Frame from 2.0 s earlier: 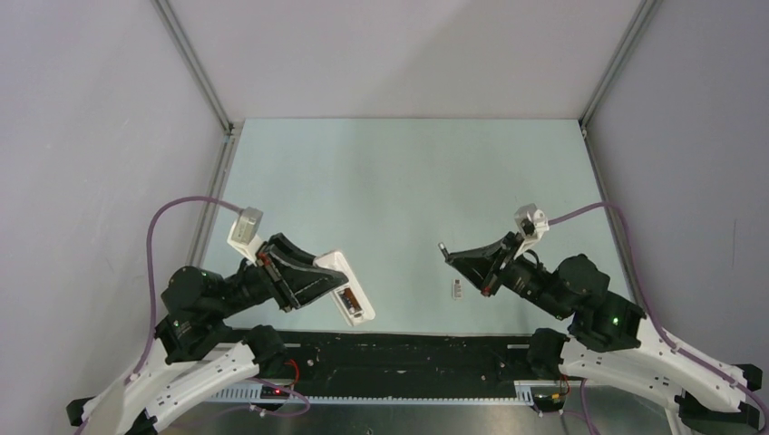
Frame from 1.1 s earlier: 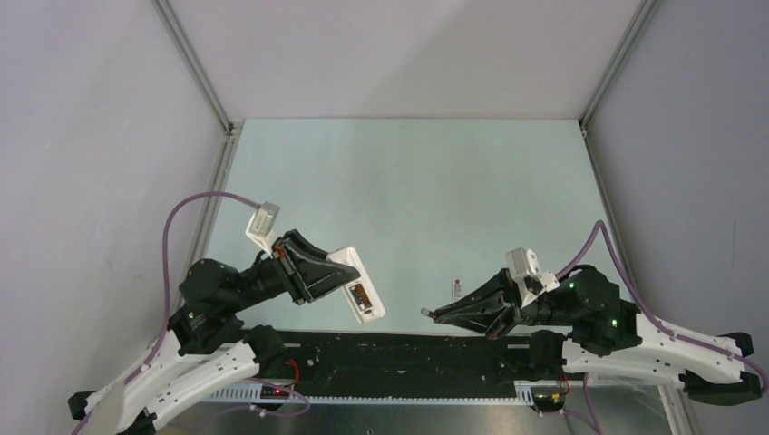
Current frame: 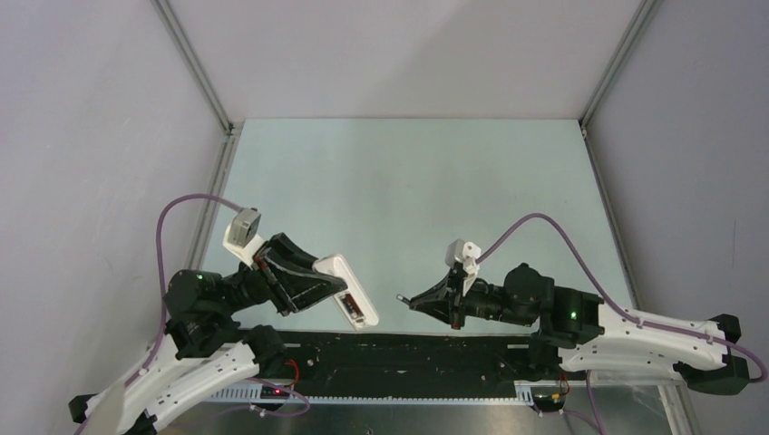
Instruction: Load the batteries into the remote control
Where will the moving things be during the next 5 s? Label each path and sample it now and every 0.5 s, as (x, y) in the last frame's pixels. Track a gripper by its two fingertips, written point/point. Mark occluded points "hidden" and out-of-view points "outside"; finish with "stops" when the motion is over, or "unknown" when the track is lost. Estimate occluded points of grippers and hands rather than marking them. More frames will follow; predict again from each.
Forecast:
white remote control: (347, 291) (348, 273) (338, 273) (328, 274) (336, 257) (356, 262) stops
small battery: (404, 299) (413, 275) (414, 272) (415, 269) (416, 261) (372, 262) (363, 261) stops
robot's left gripper: (351, 272)/(349, 278) (350, 254)/(352, 258) (343, 255)/(345, 262) (334, 261)/(336, 270) (338, 239)/(342, 244) (351, 244)/(353, 242) stops
robot's right gripper: (410, 302)/(410, 302) (418, 278)/(418, 278) (419, 274)/(419, 274) (420, 274)/(420, 274) (420, 266)/(420, 266) (375, 263)/(375, 263) (368, 264)/(368, 264) stops

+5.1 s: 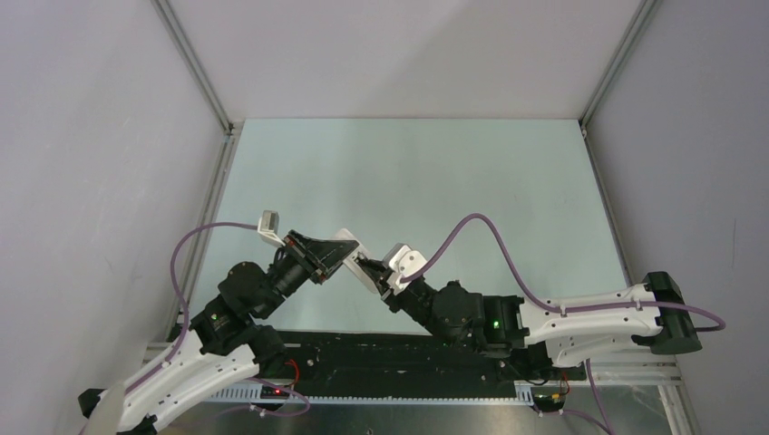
white remote control: (359, 261) (359, 262) (367, 266) (378, 288) (386, 313) stops
small battery: (363, 262) (363, 262) (370, 270) (380, 293) (389, 319) (390, 323) stops
robot's left gripper: (356, 243)/(357, 241) (356, 244)/(357, 241) (361, 248)/(362, 246) (383, 280)/(385, 279) (393, 298)/(395, 298) stops
robot's right gripper: (365, 264)/(369, 260) (366, 264)/(372, 258) (364, 276)/(383, 250) (410, 313)/(415, 276) (402, 336)/(399, 312) (388, 332)/(386, 317) (388, 323)/(388, 310) (389, 318)/(389, 308) (389, 320)/(389, 312) stops

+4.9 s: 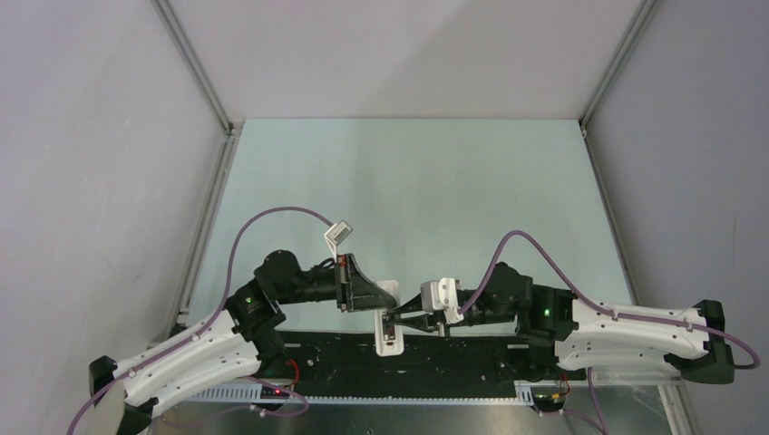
white remote control: (388, 318) (387, 321) (385, 321) (384, 321) (384, 320) (384, 320) (384, 318) (384, 316) (386, 311) (386, 307) (381, 299)
small battery: (390, 327) (390, 329) (390, 330) (389, 330) (389, 330) (389, 328) (389, 326) (389, 324) (392, 320) (391, 315) (386, 308)
robot's left gripper: (395, 300)/(396, 300) (395, 301)/(396, 302) (393, 303)/(394, 303) (392, 302)/(393, 302) (391, 302)/(393, 302) (391, 302)/(393, 302) (391, 301)/(393, 301) (392, 298)/(393, 298) (392, 293)/(393, 293) (390, 286)/(390, 287) (382, 278)/(383, 279)
robot's right gripper: (387, 321)/(386, 316) (386, 322)/(386, 319) (383, 322)/(383, 321) (383, 320)/(383, 318) (383, 318)/(383, 317) (383, 318)/(383, 317) (384, 317)/(385, 315) (384, 319)/(384, 316) (388, 326)/(391, 310) (401, 316)/(410, 291) (469, 284)/(486, 285)

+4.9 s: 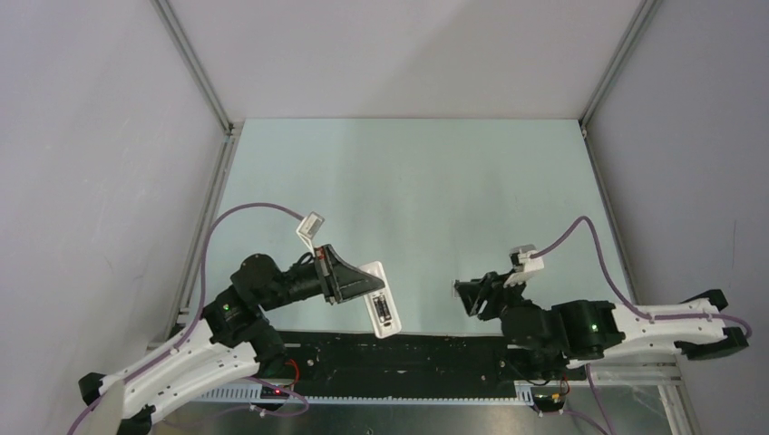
white remote control: (381, 299) (380, 299) (380, 299) (379, 299) (378, 299) (379, 294) (379, 283) (380, 273) stops
small battery: (386, 308) (385, 308) (385, 308) (384, 308) (383, 308) (383, 301) (385, 289) (386, 277) hidden hidden hidden
small battery: (457, 288) hidden hidden hidden hidden hidden hidden (411, 269) hidden hidden hidden
robot's left gripper: (383, 280)/(384, 281) (383, 280)/(384, 281) (382, 281)/(384, 281) (381, 281)/(383, 281) (380, 280)/(381, 281) (378, 276)/(380, 276) (378, 263)/(380, 261) (374, 256)/(376, 254) stops
robot's right gripper: (456, 283)/(470, 280) (465, 291)/(488, 296) (448, 291)/(469, 294) (453, 292)/(467, 293) (450, 291)/(459, 291) (449, 294)/(456, 293) (439, 297)/(446, 292) (414, 281)/(420, 274) (394, 280)/(400, 273) stops

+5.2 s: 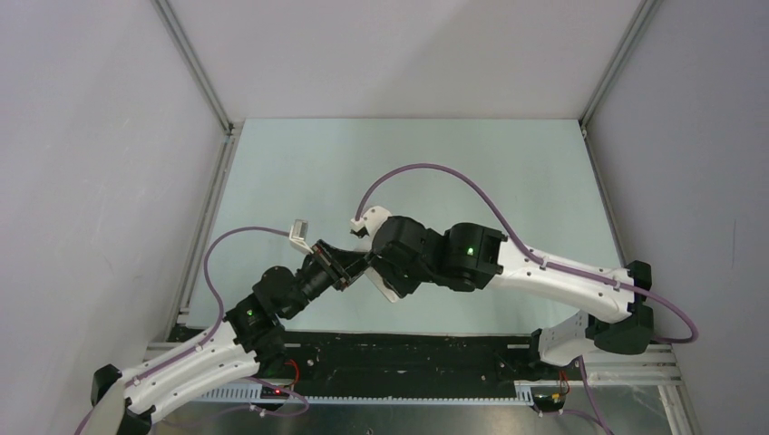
robot's right gripper: (388, 281)/(394, 274) (388, 281)/(394, 274) (387, 279)/(394, 273) (390, 283)/(396, 277) (389, 284)/(395, 278) (389, 282)/(395, 275) (388, 281)/(394, 275) (382, 280)/(392, 271) (376, 280)/(394, 263) (399, 267)/(429, 256) (393, 267)/(416, 267)

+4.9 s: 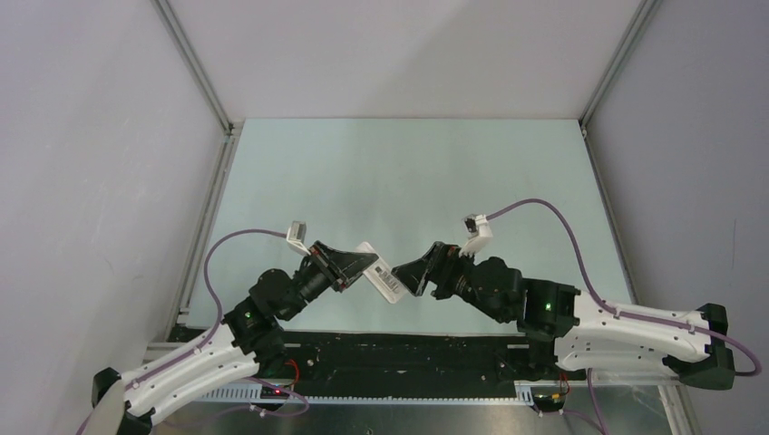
robot's right gripper: (394, 269)/(418, 268) (390, 273)/(409, 275) (387, 278)/(402, 279) (389, 279)/(399, 280) (389, 279)/(396, 280) (382, 279)/(397, 280) (384, 283)/(393, 283) (384, 279)/(390, 278) stops

